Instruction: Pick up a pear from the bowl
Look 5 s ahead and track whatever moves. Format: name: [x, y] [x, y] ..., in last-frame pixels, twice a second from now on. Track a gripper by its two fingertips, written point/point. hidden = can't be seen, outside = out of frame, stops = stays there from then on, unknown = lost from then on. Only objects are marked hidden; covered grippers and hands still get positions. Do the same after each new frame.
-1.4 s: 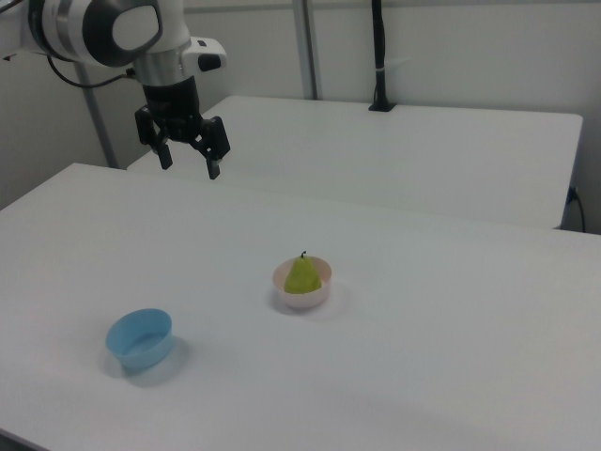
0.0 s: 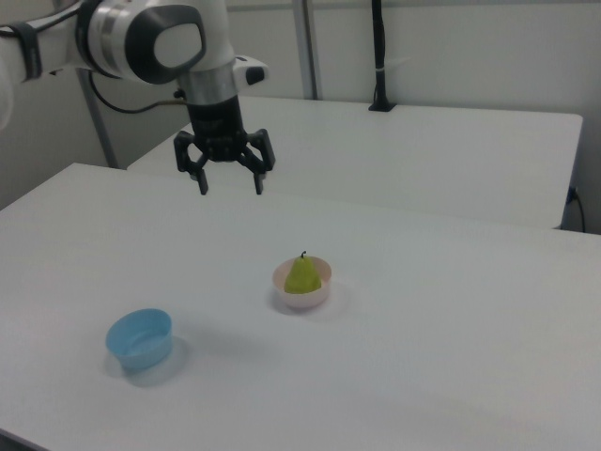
green pear: [302, 278] [302, 278] [302, 278] [302, 278] [301, 260] [298, 231] [296, 202] [349, 237] [399, 272] [406, 294] [410, 302]
gripper: [259, 192]/[209, 193] [301, 227]/[254, 226] [317, 262]/[277, 256] [321, 280]/[287, 276] [318, 285]/[291, 283] [314, 248]/[287, 246] [309, 210]/[282, 207] [349, 224]/[319, 221] [415, 279]/[384, 274] [423, 307]/[393, 301] [432, 308]/[391, 299]

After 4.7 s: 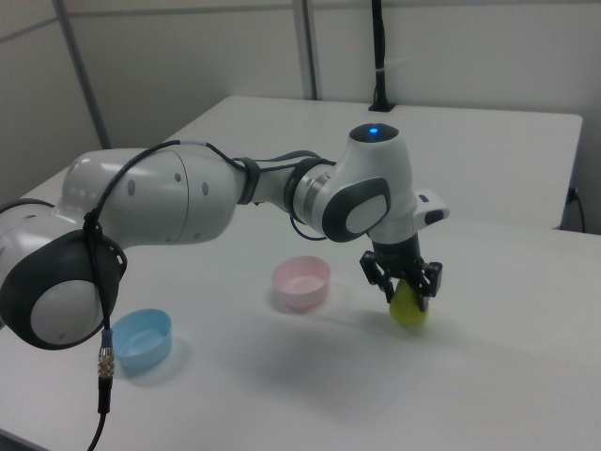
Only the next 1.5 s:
gripper: [425, 308]/[395, 302] [436, 292]/[390, 284] [309, 183]/[264, 177] [197, 175]/[152, 170]

